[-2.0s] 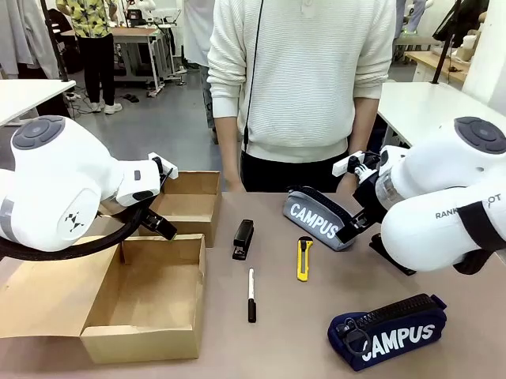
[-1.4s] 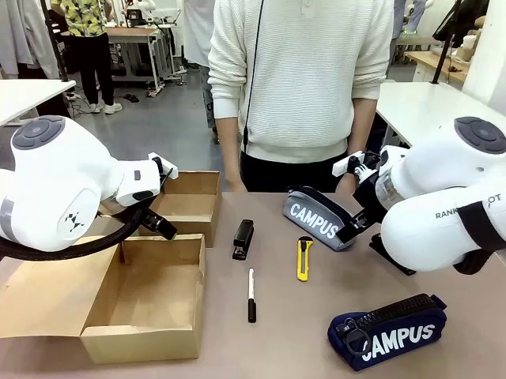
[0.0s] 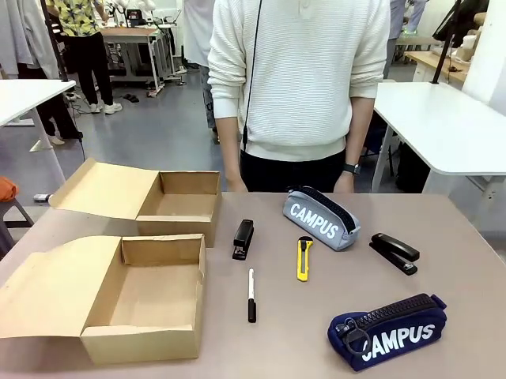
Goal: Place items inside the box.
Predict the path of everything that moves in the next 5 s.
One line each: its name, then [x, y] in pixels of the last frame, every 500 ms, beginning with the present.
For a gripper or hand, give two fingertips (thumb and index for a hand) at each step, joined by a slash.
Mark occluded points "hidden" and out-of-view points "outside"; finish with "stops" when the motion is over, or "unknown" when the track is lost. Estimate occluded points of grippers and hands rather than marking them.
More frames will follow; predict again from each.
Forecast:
black stapler: [395, 253] [395, 253] [395, 253] [395, 253] [391, 224] [365, 187] [259, 148] [166, 199] [166, 204] stops
hand on the left: [247, 196]/[240, 207] [246, 196]/[240, 207] [242, 195]/[236, 206] [240, 194]/[234, 205] [250, 184]/[244, 195] [262, 168]/[257, 182] [271, 141]/[268, 167] [176, 198]/[161, 208] [190, 187]/[168, 194] [207, 179]/[186, 187] [218, 188]/[205, 197]
hand on the right: [334, 196]/[341, 207] [333, 196]/[340, 207] [327, 171]/[327, 177] [377, 241]/[410, 251] [384, 227]/[414, 240] [364, 183]/[379, 203] [277, 107]/[269, 141] [330, 190]/[338, 197] [356, 194]/[361, 204] outside outside
robot's right gripper: outside outside outside outside outside outside [466, 216]/[462, 206] [429, 209]/[419, 209] [393, 201]/[381, 204] [336, 195]/[318, 203] [337, 203]/[316, 216]

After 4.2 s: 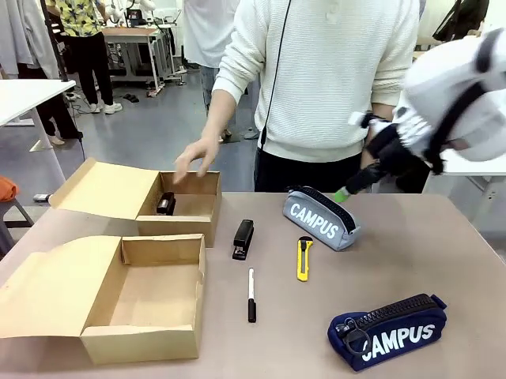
gray CAMPUS pencil case: [321, 219] [321, 219] [321, 219] [321, 219] [322, 217] [369, 214] [431, 238] [386, 231] [459, 201] [359, 223] [260, 245]
white marker with black cap: [251, 295] [251, 295] [251, 295] [251, 295] [251, 295] [251, 295] [251, 295] [252, 295] [255, 238] hidden hidden
hand on the left: [200, 174]/[175, 181] [212, 183]/[194, 191] [223, 191]/[213, 201] [228, 195]/[221, 206] [227, 196]/[221, 206] [247, 188]/[241, 195] [279, 176]/[281, 189] [266, 283]/[259, 302] [262, 229]/[259, 246] [235, 217]/[230, 232] [209, 205]/[201, 219]
hand on the right: [361, 193]/[366, 204] outside outside outside outside [325, 194]/[332, 205] [338, 195]/[345, 205] [345, 190]/[350, 201] [345, 192]/[352, 202] outside outside
robot's right gripper: [357, 193]/[341, 198] [336, 198]/[316, 209] [332, 211]/[316, 220] [327, 215]/[315, 222] [322, 218]/[321, 218] [349, 214]/[348, 214] [427, 239]/[425, 239] [387, 234]/[385, 234] [453, 202]/[451, 201] [416, 202]/[414, 200] [243, 250]/[240, 249]

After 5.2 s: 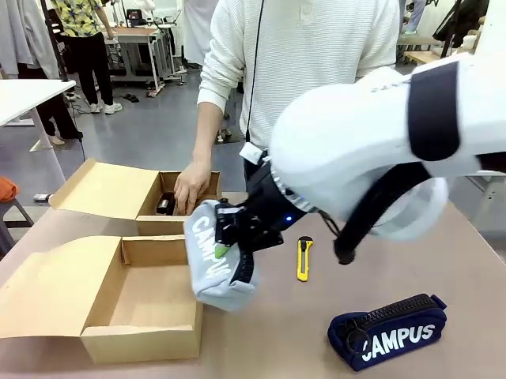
gray CAMPUS pencil case: [221, 254] [188, 254] [162, 258] [144, 271] [130, 283] [138, 286] stops
hand on the right: outside outside outside outside outside outside [379, 232]/[398, 252] [393, 279]/[408, 305] outside outside outside
robot's right gripper: [212, 256]/[210, 255] [234, 253]/[232, 252] [153, 250]/[150, 249] [149, 264]/[146, 264] [132, 283]/[129, 284] [137, 292]/[134, 293] [153, 292]/[123, 296] [160, 287]/[113, 293] [160, 287]/[113, 293] [159, 283]/[111, 289] [205, 265]/[150, 272]

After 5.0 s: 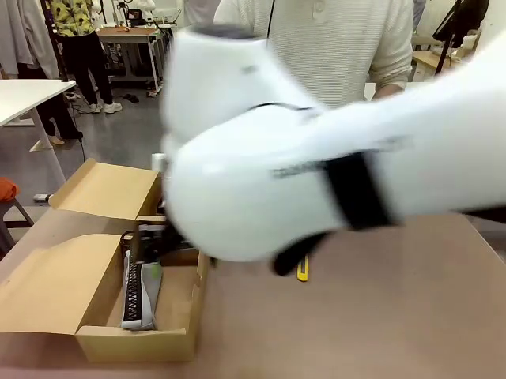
hand on the left: outside outside [195, 180]/[178, 175] [205, 195]/[185, 196] [220, 176]/[199, 182] [231, 167]/[219, 177] [221, 195]/[216, 205] [219, 194]/[213, 205] [217, 193]/[211, 205] [254, 185]/[247, 190] [315, 235]/[306, 252]
hand on the right: outside outside [347, 193]/[354, 204] [348, 195]/[354, 205] outside outside [330, 195]/[336, 206] [330, 195]/[336, 207] [330, 196]/[337, 207] [333, 195]/[339, 207] [349, 194]/[356, 205]
robot's right gripper: [205, 265]/[150, 272] [218, 272]/[162, 279] [276, 237]/[227, 225] [276, 237]/[227, 225] [290, 236]/[245, 215] [323, 224]/[282, 200] [449, 197]/[431, 147] outside outside stops

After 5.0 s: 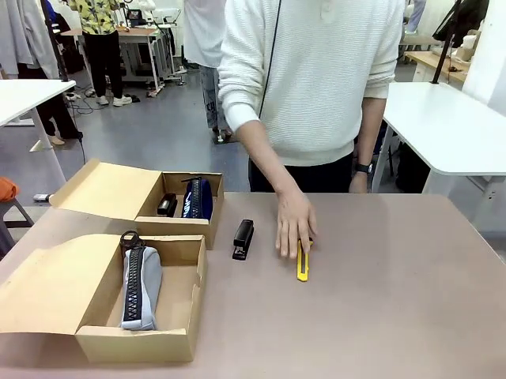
yellow utility knife: [304, 258] [303, 257] [285, 224] [247, 182] [216, 195] [186, 207] [179, 210] stops
hand on the left: [315, 235]/[306, 252] [312, 260]/[305, 278] [294, 225]/[288, 241] [258, 180]/[246, 188] [226, 177]/[210, 184] [194, 174]/[174, 179] [221, 154]/[209, 162] outside outside outside outside
hand on the right: [349, 194]/[356, 205] [351, 190]/[357, 200] [351, 191]/[356, 201] [349, 193]/[355, 203] outside outside [335, 195]/[341, 205] [328, 194]/[335, 205] [328, 195]/[335, 206] [332, 195]/[339, 206] [333, 196]/[340, 207]
robot's right gripper: outside [455, 266]/[428, 225] outside [446, 237]/[419, 197] [296, 262]/[256, 241] [327, 244]/[289, 216] [284, 216]/[246, 206] [255, 229]/[220, 226] [260, 230]/[227, 229] [261, 233]/[229, 231] [254, 240]/[238, 239]

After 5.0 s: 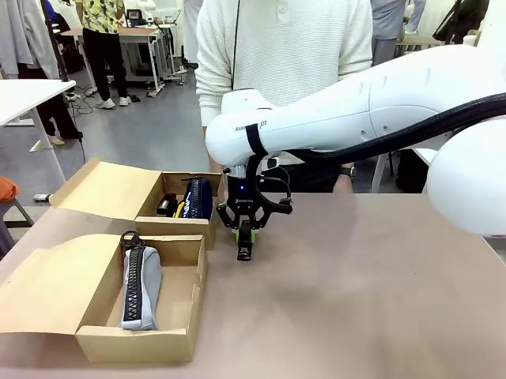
black stapler: [245, 240] [244, 239] [262, 236] [312, 253] [320, 272] [280, 257] [331, 271] [344, 280] [321, 276] [294, 272] [212, 281]
hand on the left: outside outside outside [190, 145]/[184, 163] [145, 148]/[147, 163] [162, 116]/[150, 141] [211, 156]/[190, 159] [223, 171]/[213, 177] [228, 168]/[220, 177] [227, 194]/[221, 204] outside
hand on the right: [333, 196]/[340, 207] [330, 194]/[337, 205] [281, 177]/[285, 186] [187, 144]/[182, 156] [115, 185]/[108, 216] [152, 161]/[129, 192] [195, 192]/[199, 204] [208, 211]/[214, 217] [234, 198]/[241, 205] [309, 190]/[315, 200] [325, 193]/[331, 203]
robot's right gripper: [254, 240]/[238, 239] [251, 240]/[240, 240] [252, 218]/[239, 217] [314, 250]/[300, 248] [326, 275]/[312, 272] [270, 255]/[256, 253] [344, 278]/[331, 274] [352, 284]/[339, 280] [324, 278]/[310, 275] [312, 271]/[298, 268] [184, 273]/[167, 271]

